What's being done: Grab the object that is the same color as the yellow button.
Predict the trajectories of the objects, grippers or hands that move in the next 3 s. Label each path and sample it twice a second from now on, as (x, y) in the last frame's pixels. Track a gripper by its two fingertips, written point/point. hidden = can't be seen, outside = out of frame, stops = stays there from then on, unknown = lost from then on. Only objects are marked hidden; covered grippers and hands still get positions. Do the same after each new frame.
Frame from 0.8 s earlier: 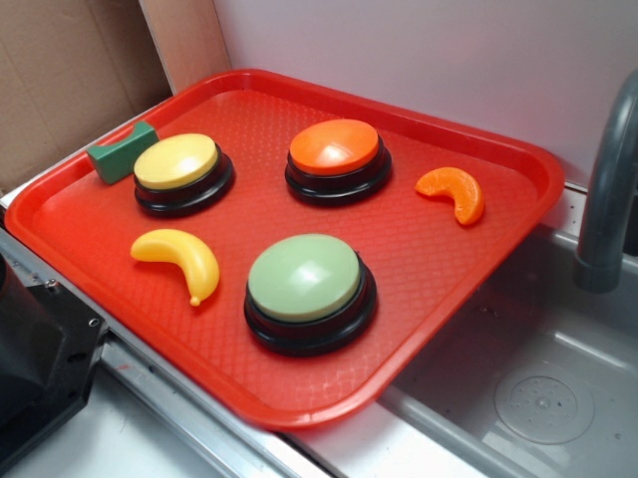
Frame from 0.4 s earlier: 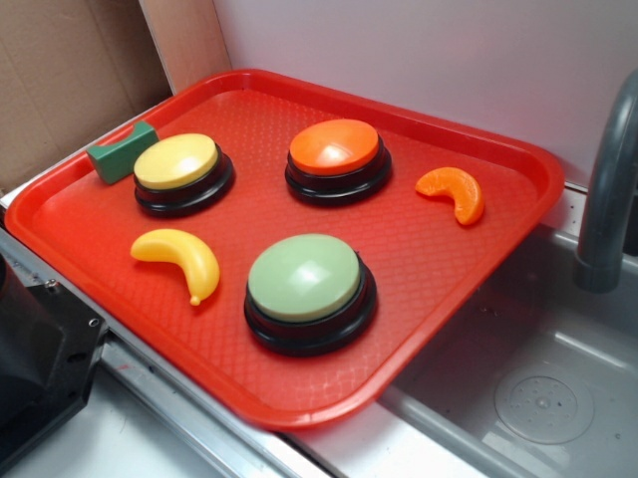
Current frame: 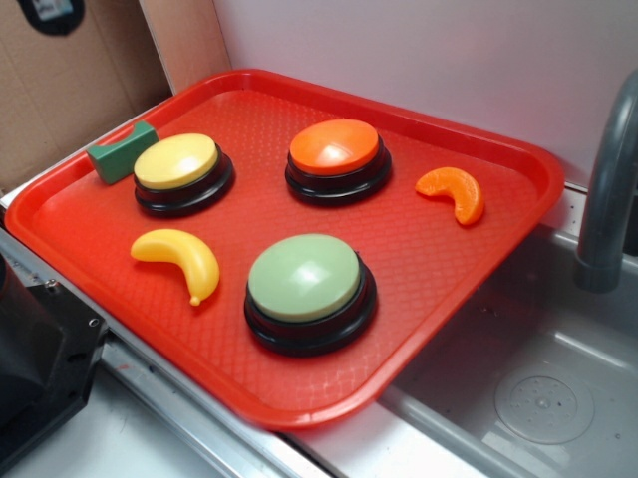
yellow toy banana: (183, 257) (183, 257) (183, 257) (179, 259) (173, 259) (164, 200) (151, 106)
robot's right gripper: outside/(83, 25) (156, 10)/(110, 64) (200, 135)/(126, 174) (225, 244)/(158, 286) (206, 262)/(154, 303) (190, 233)/(160, 265) (161, 124)/(157, 158)

